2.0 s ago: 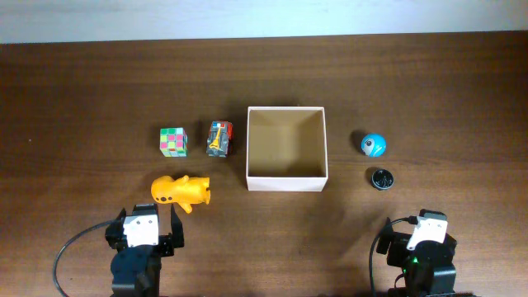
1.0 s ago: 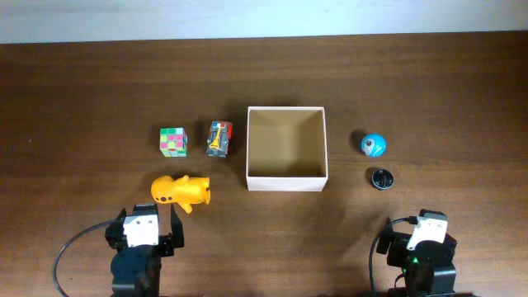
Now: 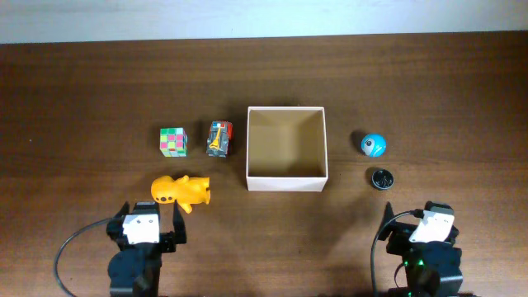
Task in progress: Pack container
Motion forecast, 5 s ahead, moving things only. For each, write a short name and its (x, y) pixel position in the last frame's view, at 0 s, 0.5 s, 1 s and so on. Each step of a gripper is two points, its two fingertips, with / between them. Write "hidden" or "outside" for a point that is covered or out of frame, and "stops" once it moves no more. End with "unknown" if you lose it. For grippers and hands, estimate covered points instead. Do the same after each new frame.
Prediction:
red and grey toy truck: (219, 139) (219, 139) (219, 139) (219, 139) (219, 139) (219, 139) (220, 139) (217, 121) (242, 119) (271, 127) (280, 140)
robot's left gripper: (130, 203)/(175, 201) (153, 192)/(196, 199) (148, 146)/(192, 151) (160, 137)/(200, 138) (180, 119)/(218, 120) (207, 132)/(238, 137) (214, 138)/(233, 141) (209, 121)/(228, 124) (236, 107)/(257, 109) (260, 131)/(280, 133) (273, 139)/(292, 141)
robot's right gripper: (387, 203)/(431, 211) (352, 202)/(390, 193) (366, 153)/(409, 156) (399, 156)/(436, 176) stops

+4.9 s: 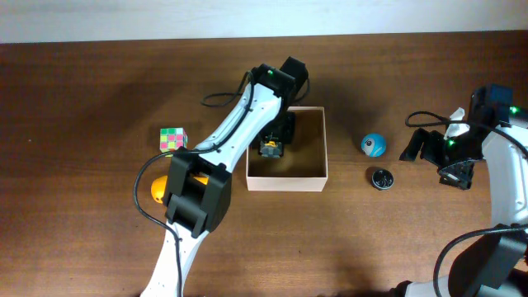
red and grey toy truck: (273, 139) (308, 143) (306, 143) (307, 144) (306, 145) (309, 141) stops
robot's left gripper: (266, 139)/(285, 141) (300, 142)/(320, 144) (295, 139)/(323, 141) (292, 143)/(312, 145) (282, 144)/(298, 148) (283, 151)/(297, 154) (278, 155)/(294, 159) (231, 117)/(274, 124) (140, 121)/(183, 117) (159, 147)/(197, 146) (163, 147)/(198, 146)

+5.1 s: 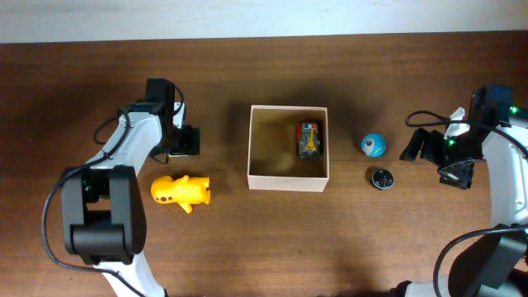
multicoloured puzzle cube: (173, 142) (175, 142) (176, 142) hidden (257, 121) (280, 132) hidden hidden hidden hidden hidden
robot's left gripper: (166, 151)/(196, 149) (168, 151)/(192, 151) (168, 151)/(191, 147) (163, 139)/(184, 135) (225, 118)/(250, 123) (268, 134)/(289, 137) (260, 136)/(281, 138) (253, 131)/(282, 134) (265, 139)/(274, 140) (275, 156)/(283, 157) (273, 140)/(283, 142)

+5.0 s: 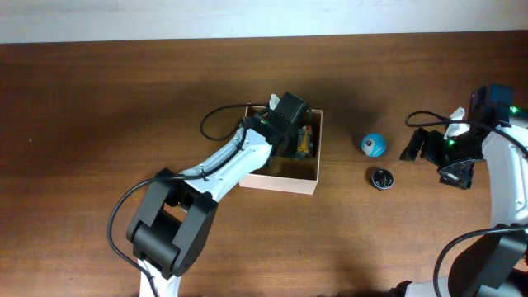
robot's left gripper: (273, 140)/(283, 142) (264, 142)/(273, 143) (280, 148)/(291, 150) (277, 140)/(289, 142) (267, 140)/(279, 142) (281, 139)/(289, 140) (275, 128)/(286, 129) (273, 125)/(284, 126) (277, 128)/(287, 129) (278, 134)/(288, 135) (273, 136)/(286, 139)

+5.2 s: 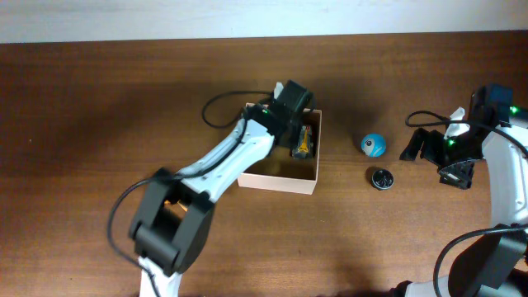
yellow rubber animal toy: (181, 191) (181, 191) (181, 191) (181, 192) (183, 179) (204, 148) (268, 140) (275, 160) stops
robot's left gripper: (271, 125)/(289, 129) (228, 112)/(272, 127) (189, 163)/(233, 171) (172, 190)/(212, 188) (191, 196)/(191, 196) (209, 134)/(211, 134) (276, 143)/(277, 143) (271, 159)/(296, 161) (256, 132)/(299, 138) (156, 115)/(203, 111) (92, 140)/(140, 122)
robot's right gripper: (402, 157)/(437, 178) (402, 157)/(437, 178) (402, 157)/(437, 178) (402, 157)/(437, 178) (402, 157)/(437, 178) (402, 157)/(437, 178) (402, 157)/(437, 178) (402, 157)/(437, 178) (402, 157)/(437, 178) (402, 157)/(437, 178) (401, 131)/(433, 150)

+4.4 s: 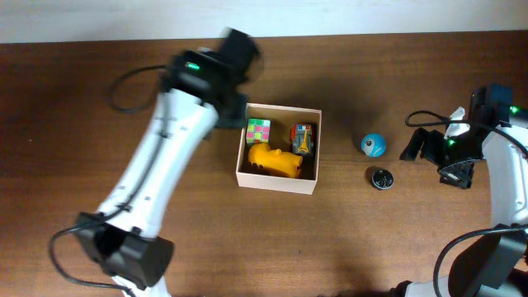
blue ball with eye: (373, 145) (373, 145) (373, 145) (373, 145) (375, 147) (354, 136) (317, 112) hidden (279, 138) stops
robot's left gripper: (181, 116)/(227, 116) (94, 138)/(143, 120) (92, 142)/(140, 123) stops
robot's right gripper: (402, 157)/(437, 178) (402, 136)/(436, 156) (367, 129)/(406, 135) (360, 143)/(393, 146) (365, 147)/(384, 150) (364, 141)/(375, 142) (297, 119)/(308, 116) (274, 127)/(287, 123) (279, 130)/(302, 122) (340, 122)/(371, 120) (368, 157)/(397, 164)

